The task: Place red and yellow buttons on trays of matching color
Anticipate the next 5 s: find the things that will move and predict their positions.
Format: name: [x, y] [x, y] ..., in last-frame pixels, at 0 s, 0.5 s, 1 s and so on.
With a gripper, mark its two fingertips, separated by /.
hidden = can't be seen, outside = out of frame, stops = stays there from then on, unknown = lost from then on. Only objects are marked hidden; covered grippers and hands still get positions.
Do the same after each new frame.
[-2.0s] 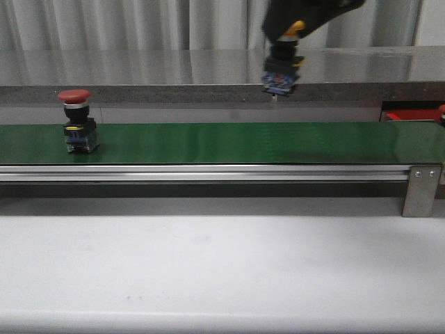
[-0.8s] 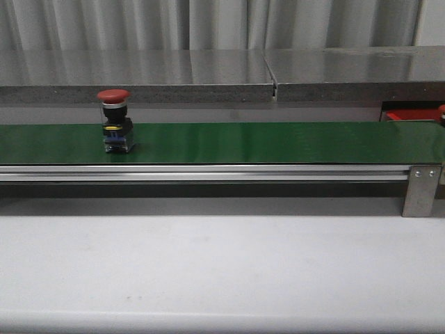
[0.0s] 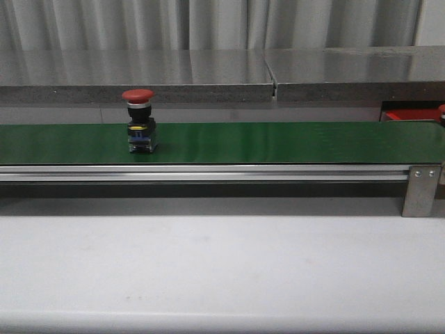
red mushroom push button: [140, 121] [156, 121] [173, 121] [191, 121] [208, 120] [224, 120] [239, 120] [248, 119] hidden hidden hidden
robot's right gripper: outside outside outside [402, 39]/outside [306, 37]/[345, 43] [239, 74]/[273, 75] [227, 95]/[261, 94] [232, 96]/[253, 95] [247, 48]/[269, 48] [390, 29]/[413, 31] outside

